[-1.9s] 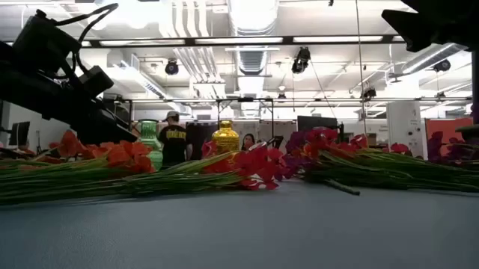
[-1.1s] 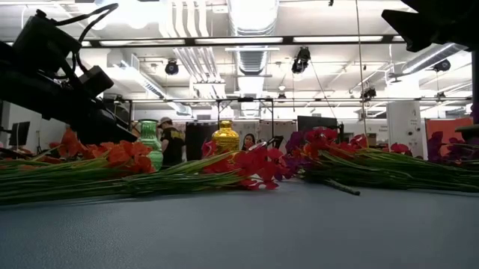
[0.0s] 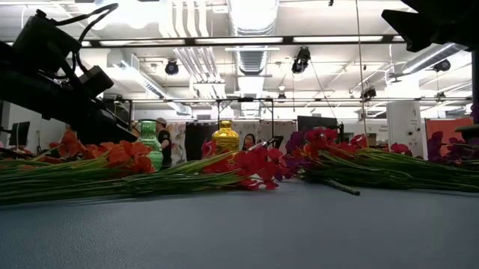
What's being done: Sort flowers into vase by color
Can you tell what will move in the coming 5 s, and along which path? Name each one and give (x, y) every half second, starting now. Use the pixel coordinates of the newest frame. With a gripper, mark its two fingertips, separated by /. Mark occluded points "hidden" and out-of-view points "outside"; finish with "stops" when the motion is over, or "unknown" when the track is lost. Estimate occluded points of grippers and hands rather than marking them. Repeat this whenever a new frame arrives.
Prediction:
orange flower bunch: (49, 157) (49, 157) (49, 157) (49, 157) (49, 157) (49, 157) (49, 157) (49, 157) (49, 157) (57, 146) (90, 72)
robot's left gripper: (128, 127)/(136, 138) (128, 127)/(136, 138) (137, 121)/(149, 115) (178, 19)/outside (137, 73)/(151, 59) (35, 73)/(58, 71) outside outside outside outside (81, 62)/(82, 62)
robot's right gripper: (392, 6)/(377, 21) (392, 6)/(377, 21) (392, 6)/(377, 21) (385, 6)/(372, 39) (356, 7)/(354, 37) (333, 5)/(336, 31) (326, 5)/(329, 30) (324, 9)/(327, 34) (324, 9)/(327, 35) (324, 12)/(326, 36) (325, 15)/(327, 38)

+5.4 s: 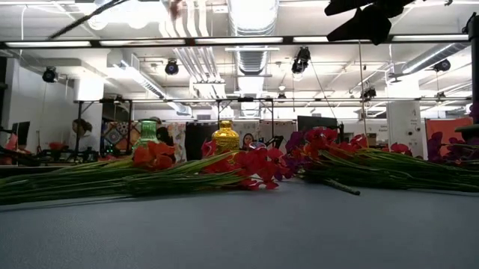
orange flower bunch: (120, 4) (180, 12) (169, 24) (160, 42) (158, 59) (159, 72) (160, 86) (162, 93) stops
robot's left gripper: outside outside (175, 39)/(175, 39) (159, 46)/(160, 46) (160, 67)/(160, 67) (155, 78)/(157, 78) (152, 89)/(157, 87) (139, 95)/(147, 90) (141, 67)/(147, 55) (140, 67)/(143, 52) (144, 70)/(145, 54)
robot's right gripper: (325, 15)/(327, 38) (322, 24)/(325, 45) (303, 37)/(310, 55) (298, 30)/(306, 50) (297, 30)/(305, 50) (297, 30)/(305, 50) (297, 30)/(305, 50) (299, 32)/(307, 52) (303, 31)/(307, 52) (302, 39)/(307, 68) (297, 100)/(306, 123)

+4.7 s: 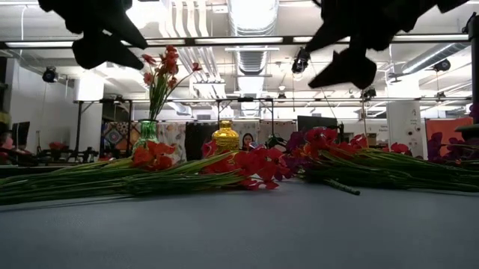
red flower bunch: (378, 157) (378, 157) (378, 157) (378, 157) (378, 157) (377, 157) (375, 152) (372, 128) (368, 94) (369, 129) (368, 151)
red flower bunch: (389, 162) (389, 162) (389, 162) (389, 162) (389, 162) (389, 162) (389, 161) (391, 150) (392, 124) (384, 156) (380, 162)
robot's left gripper: (142, 66)/(145, 48) (131, 88)/(133, 77) (122, 106)/(125, 104) (153, 97)/(152, 100) (154, 86)/(155, 92) (135, 66)/(141, 69) (140, 60)/(146, 63) stops
robot's right gripper: (308, 55)/(310, 88) (303, 121)/(316, 139) (367, 121)/(378, 137) (398, 126)/(410, 140) (426, 171)/(432, 171) (421, 178)/(426, 176) (415, 173)/(417, 173) (405, 137)/(405, 137) (390, 111)/(391, 112) (402, 136)/(406, 139) (398, 153)/(401, 155)

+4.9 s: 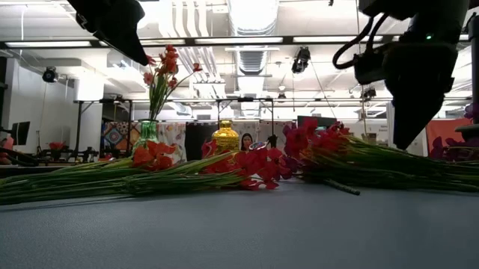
red flower bunch: (368, 151) (366, 151) (363, 142) (352, 103) (313, 44) (284, 16) (288, 31) (307, 40) (315, 45) (319, 51) (316, 58)
robot's left gripper: (140, 61)/(146, 64) (140, 61)/(146, 64) (140, 61)/(146, 64) (140, 61)/(146, 64) (148, 51)/(150, 51) (180, 25)/(175, 24) (166, 39)/(164, 37) (163, 46)/(163, 44) stops
robot's right gripper: (398, 145)/(401, 149) (389, 161)/(392, 160) (387, 156)/(388, 156) (373, 102)/(373, 102) (313, 14)/(313, 14) outside (295, 8)/(295, 8) (321, 22)/(321, 22) (327, 30)/(327, 30) (322, 41)/(322, 41) (317, 51)/(317, 51)

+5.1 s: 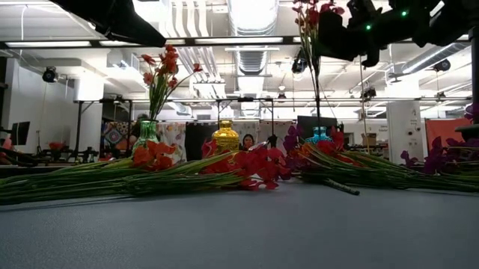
red flower bunch: (316, 60) (312, 85) stops
purple flower bunch: (356, 166) (356, 166) (356, 166) (356, 166) (356, 166) (356, 166) (356, 166) (356, 166) (356, 166) (356, 166) (347, 161)
robot's left gripper: (163, 44)/(165, 42) (163, 44)/(165, 42) (164, 56)/(170, 46) (184, 45)/(192, 33) (177, 67)/(185, 60) (125, 85)/(128, 83) (88, 103)/(80, 109) (102, 114)/(99, 119) (126, 105)/(124, 114) (143, 95)/(146, 105) (148, 89)/(151, 99)
robot's right gripper: (316, 52)/(318, 52) (318, 70)/(328, 74) (345, 88)/(353, 93) (342, 85)/(346, 94) (348, 123)/(351, 131) (365, 111)/(362, 120) (349, 79)/(347, 98) (346, 89)/(346, 109) (364, 146)/(368, 152) (368, 186)/(373, 181) (372, 176)/(372, 176)

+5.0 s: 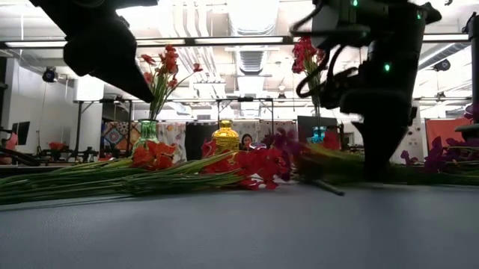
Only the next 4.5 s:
purple flower bunch: (347, 161) (339, 95) (286, 31) (252, 27) (237, 39) (235, 53) (235, 68) (235, 82) (237, 87) (240, 89)
red flower bunch: (376, 161) (366, 167) stops
orange flower bunch with thick stem: (311, 170) (296, 169) stops
robot's left gripper: (148, 89)/(151, 99) (141, 80)/(141, 87) (136, 54)/(138, 58) (124, 40)/(131, 46) (119, 49)/(126, 57) (118, 50)/(125, 58) (119, 50)/(125, 58) (118, 51)/(125, 58) (105, 69)/(110, 74) (98, 96)/(95, 91)
robot's right gripper: (372, 176)/(372, 176) (354, 105)/(354, 105) (271, 7)/(271, 8) (249, 16)/(249, 16) (235, 35)/(236, 35) (233, 52)/(234, 52) (230, 62)/(232, 63) (225, 79)/(234, 83) (229, 90)/(242, 95) (247, 97)/(259, 101)

